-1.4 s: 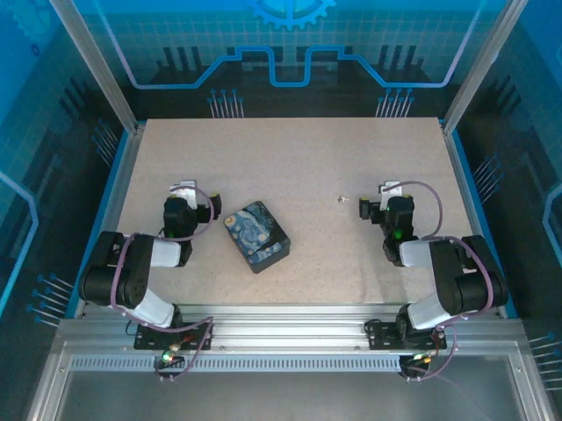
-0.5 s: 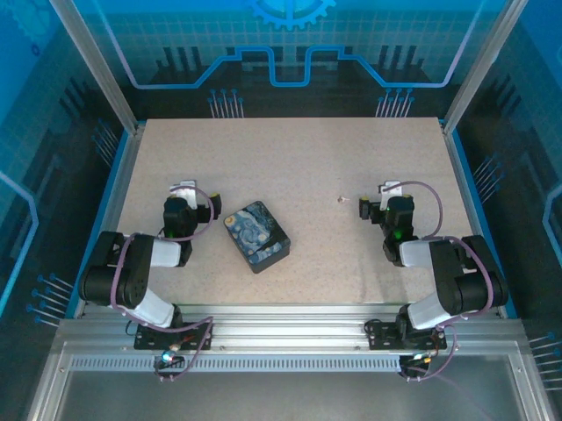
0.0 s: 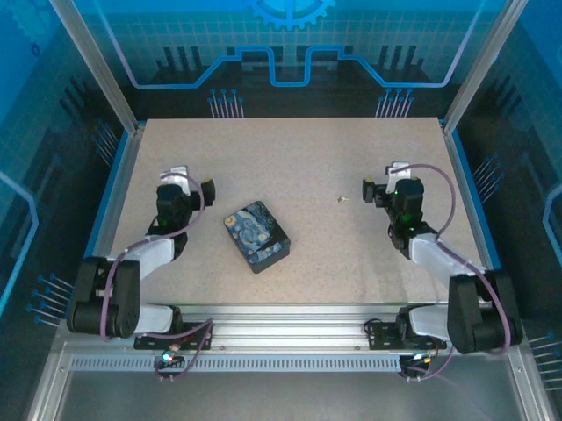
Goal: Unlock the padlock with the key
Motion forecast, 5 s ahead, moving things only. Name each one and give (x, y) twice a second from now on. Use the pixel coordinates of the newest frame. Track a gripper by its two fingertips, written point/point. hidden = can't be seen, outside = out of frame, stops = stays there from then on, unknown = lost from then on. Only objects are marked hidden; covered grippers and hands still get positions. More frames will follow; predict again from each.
blue painted tin box: (257, 237) (257, 237) (257, 237) (269, 234) (286, 230) (286, 230) (281, 228) (284, 228) (287, 223) (292, 217) (296, 210)
small padlock: hidden hidden hidden hidden hidden hidden hidden (303, 242) (302, 240) (300, 237) (296, 232)
robot's left gripper: (175, 184)/(205, 181) (184, 189)/(206, 173) (221, 234)/(241, 220) (238, 226)/(257, 214) (264, 212)/(283, 202) (267, 210)/(286, 200) (241, 224)/(262, 214) (249, 252)/(270, 241) (260, 243)/(280, 231) (261, 214)/(280, 202) (266, 203)/(284, 191)
robot's right gripper: (371, 180)/(403, 179) (364, 178)/(389, 187) (318, 217)/(344, 219) (299, 231)/(324, 231) (295, 237)/(318, 238) (284, 248)/(306, 249) (278, 242)/(303, 240) (299, 200)/(324, 203) (290, 201)/(310, 205) (302, 217)/(322, 220) (304, 211)/(324, 215)

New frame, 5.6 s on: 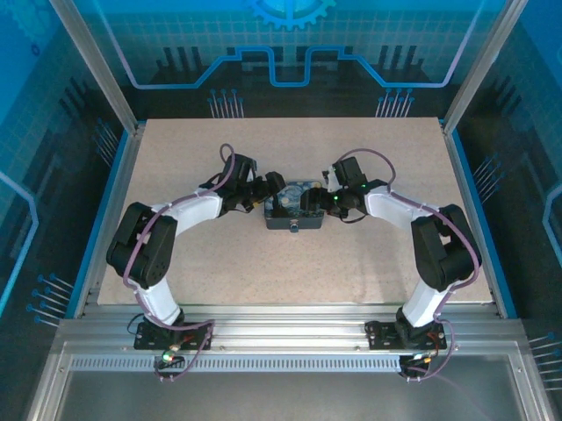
small silver keys: hidden hidden (342, 199) (342, 199) (342, 199) (342, 199) hidden hidden (306, 183) (303, 181) (300, 179)
robot's left gripper: (262, 198)/(281, 185) (249, 201)/(268, 189) (261, 224)/(283, 219) (258, 236)/(282, 232) (256, 241)/(279, 236) (255, 242)/(279, 238) (255, 236)/(278, 230) (264, 198)/(279, 190) (280, 179)/(284, 174) (294, 185)/(293, 180) (297, 184)/(290, 180)
robot's right gripper: (303, 206)/(323, 210) (323, 196)/(344, 201) (334, 194)/(349, 197) (335, 200)/(344, 202) (335, 201)/(344, 202) (339, 201)/(339, 201) (346, 189)/(346, 189) (325, 174)/(326, 174) (311, 188)/(311, 188) (305, 189)/(306, 189) (302, 186)/(302, 186)

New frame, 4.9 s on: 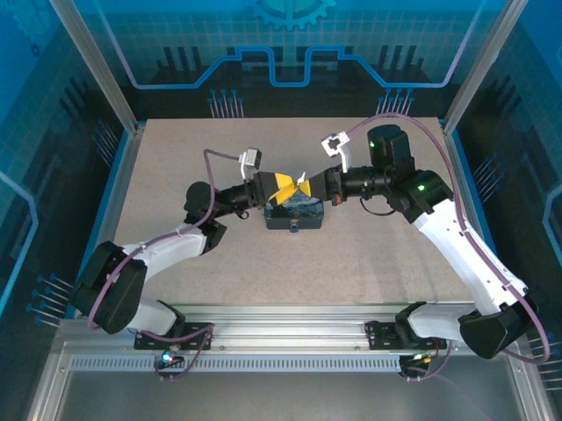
small silver keys: (301, 179) (296, 179) (297, 179) (300, 178) (303, 178) (302, 190) (298, 198) (295, 207) (299, 213) stops
robot's left gripper: (297, 185)/(291, 180) (300, 186)/(292, 183) (299, 187)/(293, 184) (298, 187)/(294, 185) (296, 188)/(296, 188) (296, 192)/(296, 192) (295, 198)/(295, 198) (289, 208)/(289, 208) (297, 218)/(297, 218) (298, 214)/(298, 214) (298, 214)/(298, 214)
robot's right gripper: (302, 187)/(303, 187) (295, 186)/(295, 186) (298, 186)/(298, 186) (303, 184)/(303, 184) (305, 183)/(305, 183) (310, 192)/(310, 192) (328, 210)/(334, 210) (323, 214)/(329, 215) (313, 209)/(316, 207) (304, 211)/(305, 209) (303, 212)/(303, 209)

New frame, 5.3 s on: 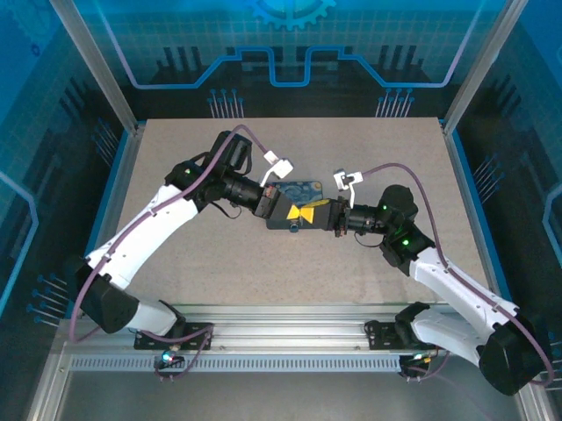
small silver keys: (300, 216) (303, 207) (306, 196) (306, 182) (302, 168) (301, 170) (301, 172) (298, 174) (286, 178) (279, 183) (285, 189)
robot's left gripper: (298, 214)/(298, 214) (290, 209)/(296, 211) (270, 195)/(283, 190) (275, 185)/(286, 172) (292, 172)/(297, 156) (303, 168)/(305, 158) (305, 163)/(306, 161) (302, 161)/(302, 161) (286, 165)/(286, 165) (276, 174)/(276, 174) (281, 181)/(281, 181)
robot's right gripper: (302, 211)/(302, 210) (307, 211)/(307, 211) (312, 193)/(312, 192) (313, 177)/(314, 177) (308, 165)/(309, 165) (304, 168)/(305, 168) (304, 173)/(305, 172) (303, 183)/(311, 171) (323, 189)/(339, 177) (328, 201)/(346, 198) (314, 199)/(322, 201)

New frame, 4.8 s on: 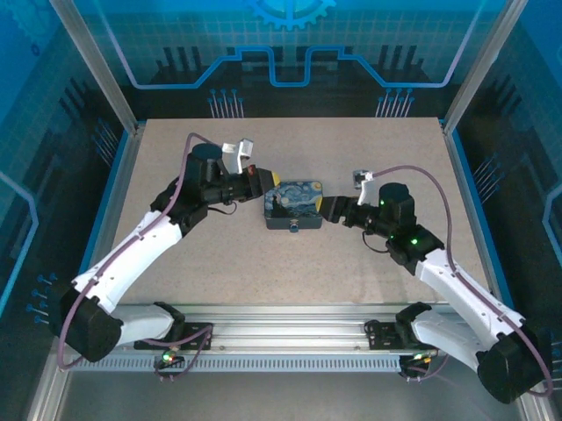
small silver keys: (279, 188) (293, 192) (296, 194) (294, 189) (294, 188) (295, 187) (296, 187) (297, 190) (297, 196) stops
robot's left gripper: (278, 179)/(278, 179) (293, 183)/(293, 183) (294, 182)/(294, 182) (294, 178)/(294, 178) (295, 178)/(295, 178) (294, 177)/(294, 177) (293, 182)/(298, 180) (295, 187)/(300, 182) (297, 187)/(299, 184) (297, 190)/(299, 187) (298, 190)/(298, 190)
robot's right gripper: (318, 201)/(331, 201) (311, 196)/(314, 197) (309, 193)/(311, 195) (297, 193)/(298, 195) (294, 191)/(295, 192) (295, 190)/(295, 190) (302, 190)/(302, 190) (303, 189)/(304, 189) (303, 199)/(303, 199) stops

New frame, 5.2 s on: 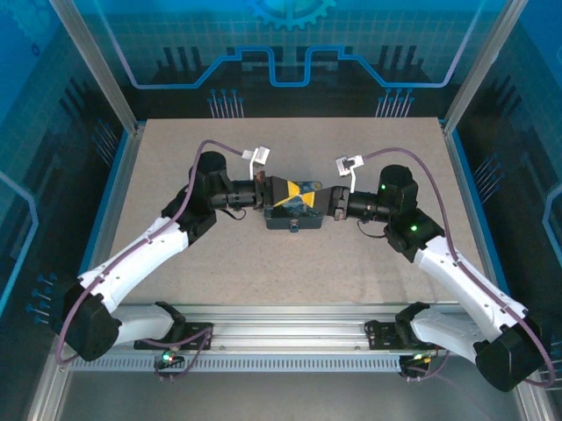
small silver keys: (299, 195) (300, 193) (299, 190) (298, 190) (298, 190) (297, 190) (297, 190) (297, 190) (304, 192) (320, 198) (340, 209)
robot's left gripper: (298, 190)/(298, 190) (297, 185)/(297, 185) (296, 185)/(296, 185) (296, 185)/(296, 185) (296, 186)/(296, 186) (296, 186)/(296, 186) (296, 184)/(296, 184) (296, 184)/(296, 184) (290, 190)/(297, 183) (268, 214)/(284, 205) (264, 235)/(283, 228)
robot's right gripper: (305, 197)/(306, 197) (313, 193)/(317, 193) (304, 192)/(307, 192) (302, 192)/(304, 192) (302, 191)/(304, 191) (303, 191)/(303, 191) (302, 192)/(304, 192) (303, 193)/(303, 193) (308, 193)/(308, 193) (324, 201)/(324, 201) (344, 211)/(345, 211)

